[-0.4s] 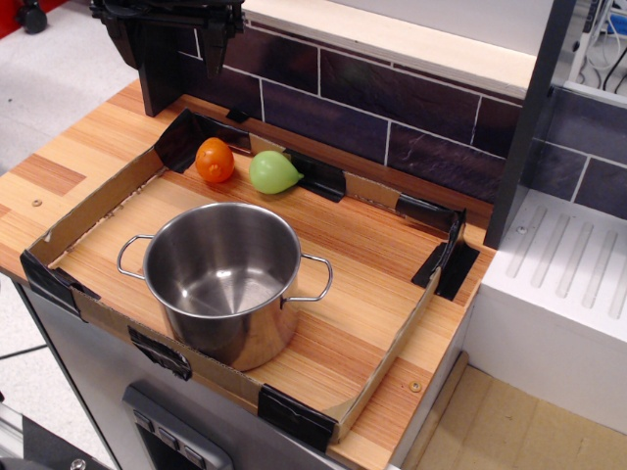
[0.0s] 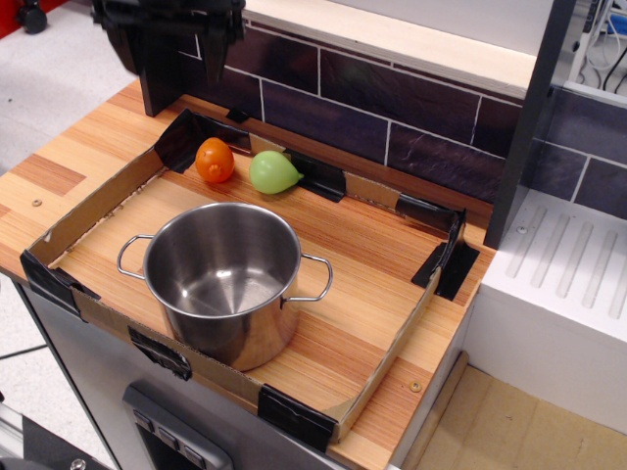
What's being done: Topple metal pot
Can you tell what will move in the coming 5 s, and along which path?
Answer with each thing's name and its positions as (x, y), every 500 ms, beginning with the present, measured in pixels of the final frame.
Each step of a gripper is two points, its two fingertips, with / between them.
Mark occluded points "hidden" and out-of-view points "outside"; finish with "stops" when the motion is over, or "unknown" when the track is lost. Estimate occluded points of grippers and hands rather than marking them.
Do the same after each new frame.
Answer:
metal pot: (224, 283) (224, 283) (224, 283) (224, 283) (224, 283) (224, 283) (224, 283) (219, 260) (204, 253) (187, 249) (181, 249)
black robot gripper: (134, 74)/(214, 84) (195, 120)/(254, 142) (255, 166)/(294, 200) (316, 211)/(335, 258) (313, 274)/(313, 352) (308, 266)/(298, 332) (304, 276)/(297, 304) (287, 238)/(285, 261) (259, 211)/(266, 230) (228, 186)/(247, 201) (200, 159)/(242, 182)

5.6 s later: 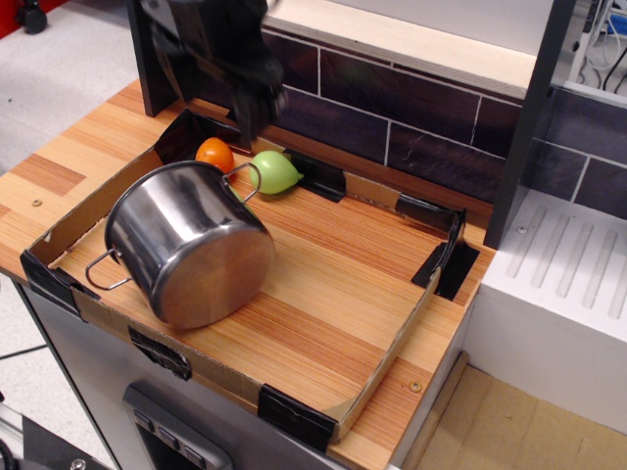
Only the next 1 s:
metal pot: (188, 244) (208, 236) (221, 229)
black robot gripper: (184, 104)/(249, 140) (161, 17)/(228, 42) (147, 0)/(215, 20)

